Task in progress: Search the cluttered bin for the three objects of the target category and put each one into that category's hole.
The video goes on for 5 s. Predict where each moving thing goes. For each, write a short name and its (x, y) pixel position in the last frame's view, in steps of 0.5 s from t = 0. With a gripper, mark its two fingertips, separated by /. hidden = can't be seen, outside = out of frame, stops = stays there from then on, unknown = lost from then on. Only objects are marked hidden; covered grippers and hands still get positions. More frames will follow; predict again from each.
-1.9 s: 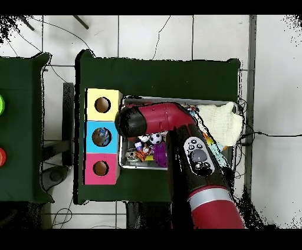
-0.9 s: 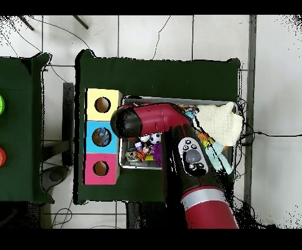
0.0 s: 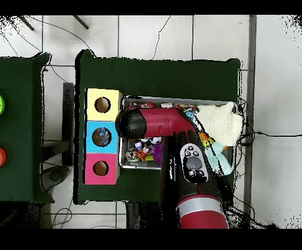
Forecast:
gripper: (135, 110)/(145, 111) (140, 112)/(149, 113) (143, 117)/(152, 118) (143, 115)/(152, 116) (141, 114)/(150, 115) (136, 110)/(145, 111) (135, 109)/(144, 110) (134, 111)/(143, 112) (134, 112)/(143, 113) (135, 110)/(143, 111) (136, 105)/(145, 106)

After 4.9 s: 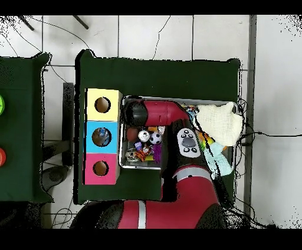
gripper: (136, 107)/(144, 108) (137, 102)/(146, 103) (137, 102)/(146, 103) (133, 106)/(142, 107) (129, 112)/(138, 112) (128, 116)/(137, 116) (133, 117)/(133, 117) (130, 118)/(133, 118) (127, 117)/(136, 118) (129, 117)/(138, 117) (131, 119)/(140, 119)

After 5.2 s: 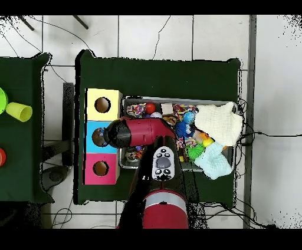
gripper: (134, 120)/(143, 120) (135, 120)/(144, 120) (136, 119)/(145, 120) (136, 119)/(145, 119) (135, 115)/(144, 116) (132, 118)/(141, 119) (130, 118)/(138, 119) (130, 119)/(139, 120) (131, 115)/(139, 116) (134, 116)/(139, 116) (135, 117)/(135, 117)

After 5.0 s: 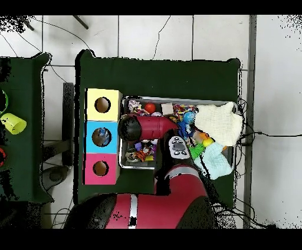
gripper: (135, 117)/(135, 117) (133, 118)/(133, 118) (135, 121)/(135, 121) (134, 122)/(134, 122) (123, 124)/(132, 125) (119, 125)/(128, 126) (119, 125)/(129, 126) (120, 125)/(130, 126) (129, 124)/(139, 125) (137, 126)/(146, 128) (139, 132)/(148, 134)

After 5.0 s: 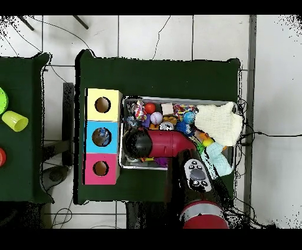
gripper: (139, 132)/(148, 134) (142, 134)/(151, 136) (140, 130)/(149, 131) (136, 127)/(145, 128) (130, 128)/(139, 129) (127, 130)/(136, 131) (129, 127)/(138, 128) (130, 124)/(139, 125) (132, 119)/(141, 120) (134, 113)/(143, 114) (137, 112)/(142, 113)

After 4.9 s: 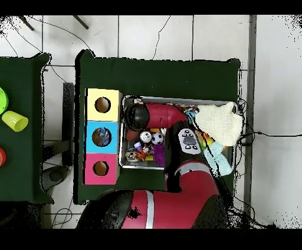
multicoloured fabric pouch: (140, 108) (140, 108) (148, 108) hidden hidden hidden hidden (217, 143) (217, 143) (216, 142) (214, 141)
gripper: (136, 112)/(143, 113) (141, 113)/(141, 113) (148, 113)/(148, 113) (167, 111)/(167, 111) (188, 116)/(188, 116) (190, 128)/(190, 128) (201, 146)/(201, 146) (212, 154)/(220, 158) (208, 153)/(217, 156) (203, 149)/(211, 152) (192, 145)/(201, 147)

